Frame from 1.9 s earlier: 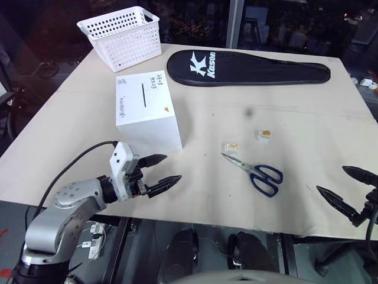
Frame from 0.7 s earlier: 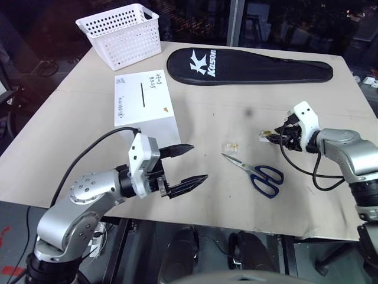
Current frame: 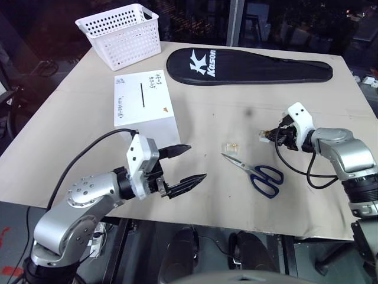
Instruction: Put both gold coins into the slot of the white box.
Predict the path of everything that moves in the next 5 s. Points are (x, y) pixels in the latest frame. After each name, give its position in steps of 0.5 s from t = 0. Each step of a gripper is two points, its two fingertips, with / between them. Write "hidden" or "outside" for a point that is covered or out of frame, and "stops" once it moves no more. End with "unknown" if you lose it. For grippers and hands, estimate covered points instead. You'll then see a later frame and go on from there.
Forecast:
gold coin: (266, 133) (267, 129) (241, 132) (221, 139) (214, 141) (212, 141) (211, 140) (212, 141) (192, 120) hidden hidden
left gripper: (191, 147)/(207, 175) (191, 142)/(207, 168) (197, 131)/(209, 150) (206, 133)/(212, 145) (210, 136)/(214, 145) (211, 136)/(215, 144) (213, 137)/(216, 143) (213, 138)/(215, 143) (194, 119)/(196, 121) (146, 83)/(148, 85) (136, 79)/(138, 81)
right gripper: (266, 133)/(265, 135) (268, 129)/(267, 132) (243, 130)/(241, 135) (225, 137)/(222, 142) (218, 139)/(215, 145) (216, 140)/(214, 146) (215, 140)/(213, 147) (215, 140)/(213, 147) (222, 129)/(216, 158) (256, 84)/(245, 120) (270, 74)/(258, 110)

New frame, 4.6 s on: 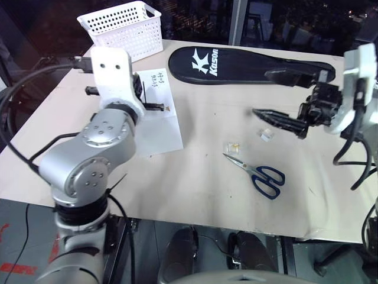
left gripper: (135, 76)/(137, 78) (136, 80)/(138, 82) (137, 85)/(138, 86) (138, 87)/(140, 88) (139, 88)/(142, 89) (138, 89)/(150, 89) (160, 85)/(175, 90) (176, 111)/(191, 124) (178, 133)/(193, 154) (179, 148)/(195, 173) (178, 146)/(193, 170)
right gripper: (265, 74)/(252, 110) (271, 73)/(259, 111) (278, 73)/(266, 111) (286, 73)/(274, 111) (286, 73)/(274, 112) (286, 73)/(273, 112) (268, 96)/(255, 125) (249, 120)/(236, 140) (240, 134)/(231, 147) (233, 144)/(230, 150) (232, 143)/(230, 146)

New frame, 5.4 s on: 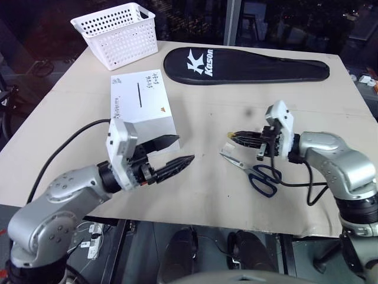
gold coin: (232, 135) (219, 135) (217, 134) (217, 136) (216, 139) (216, 140) (217, 142) (217, 143) (212, 135) hidden hidden
left gripper: (180, 137)/(195, 156) (200, 130)/(208, 142) (210, 128)/(215, 137) (214, 130)/(216, 134) (213, 136)/(215, 142) (213, 138)/(215, 144) (213, 137)/(215, 144) (214, 140)/(216, 144) (209, 132)/(210, 135) (186, 113)/(188, 115) (157, 99)/(159, 100)
right gripper: (233, 134)/(230, 138) (222, 132)/(217, 138) (219, 131)/(215, 139) (220, 132)/(214, 140) (219, 135)/(214, 142) (219, 136)/(214, 144) (219, 139)/(214, 147) (219, 140)/(214, 147) (223, 133)/(219, 162) (249, 109)/(241, 144) (271, 86)/(262, 124)

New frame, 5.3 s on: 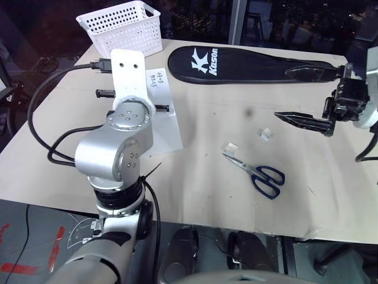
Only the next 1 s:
left gripper: (140, 90)/(142, 91) (153, 86)/(160, 89) (169, 81)/(184, 86)
right gripper: (285, 73)/(274, 113) (287, 76)/(276, 115) (289, 79)/(279, 117)

